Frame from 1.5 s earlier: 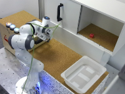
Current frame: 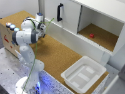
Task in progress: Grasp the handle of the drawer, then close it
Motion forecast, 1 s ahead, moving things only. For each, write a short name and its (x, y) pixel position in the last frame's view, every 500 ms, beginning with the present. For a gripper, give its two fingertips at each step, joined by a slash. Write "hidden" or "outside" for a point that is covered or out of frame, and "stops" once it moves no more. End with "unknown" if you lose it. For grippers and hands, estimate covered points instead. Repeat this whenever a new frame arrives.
gripper: (38, 35)/(37, 34) (40, 33)/(38, 29) (38, 29)/(34, 25)

